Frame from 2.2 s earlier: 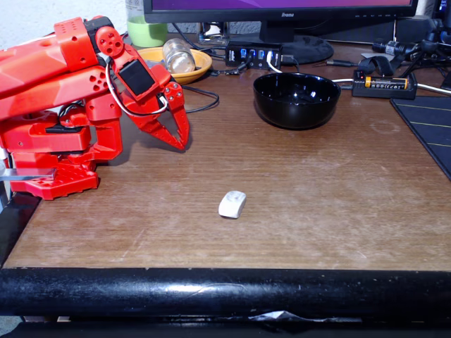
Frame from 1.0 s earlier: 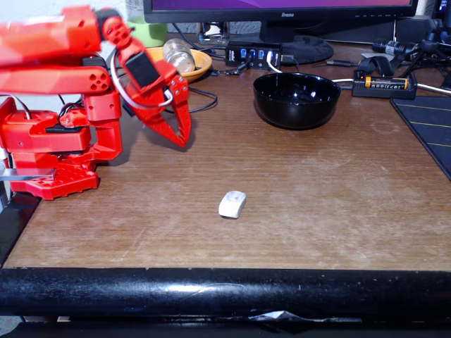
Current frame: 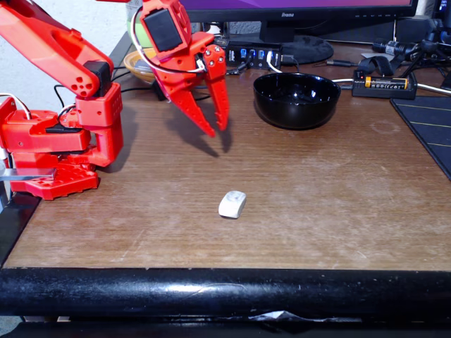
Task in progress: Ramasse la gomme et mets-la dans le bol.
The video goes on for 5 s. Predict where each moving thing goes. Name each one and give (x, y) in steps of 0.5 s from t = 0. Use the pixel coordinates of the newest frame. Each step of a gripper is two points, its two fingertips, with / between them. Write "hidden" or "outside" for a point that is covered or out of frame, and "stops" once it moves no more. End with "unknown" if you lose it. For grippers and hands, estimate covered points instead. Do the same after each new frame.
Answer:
red robot gripper: (213, 136)/(223, 130) (224, 143)/(238, 136) (230, 161)/(251, 154) (222, 173)/(258, 163) (211, 183)/(262, 168) (203, 192)/(266, 174) (204, 199)/(266, 183) (206, 206)/(266, 192) (206, 212)/(266, 201) (204, 214)/(263, 203) (205, 215)/(254, 206)

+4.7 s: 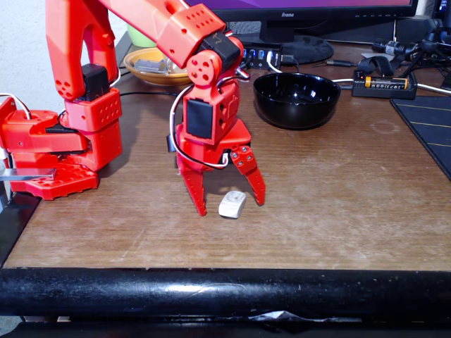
white eraser: (233, 204) (228, 205) (223, 206) (222, 166) (210, 103) (205, 69) (245, 52) (263, 55) (281, 59) (296, 65) (294, 84)
red robot gripper: (203, 215)/(261, 204) (206, 215)/(250, 207) (209, 215)/(238, 209) (211, 177)/(236, 169) (201, 114)/(221, 101) (197, 80)/(214, 66) (238, 62)/(254, 48) (256, 65)/(272, 51) (274, 68)/(290, 54) (288, 74)/(304, 61) (286, 92)/(303, 81)

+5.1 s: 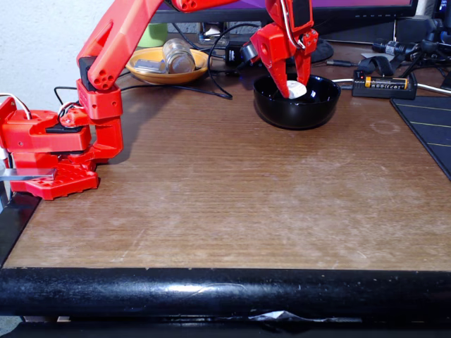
red robot gripper: (286, 97)/(302, 86) (284, 88)/(297, 79) (275, 72)/(284, 66) (267, 56)/(270, 53) (249, 62)/(252, 59) (230, 72)/(233, 68) (211, 78)/(213, 74) (197, 93)/(199, 89) (189, 123)/(191, 120) (187, 155)/(190, 152) (187, 158)/(190, 155)

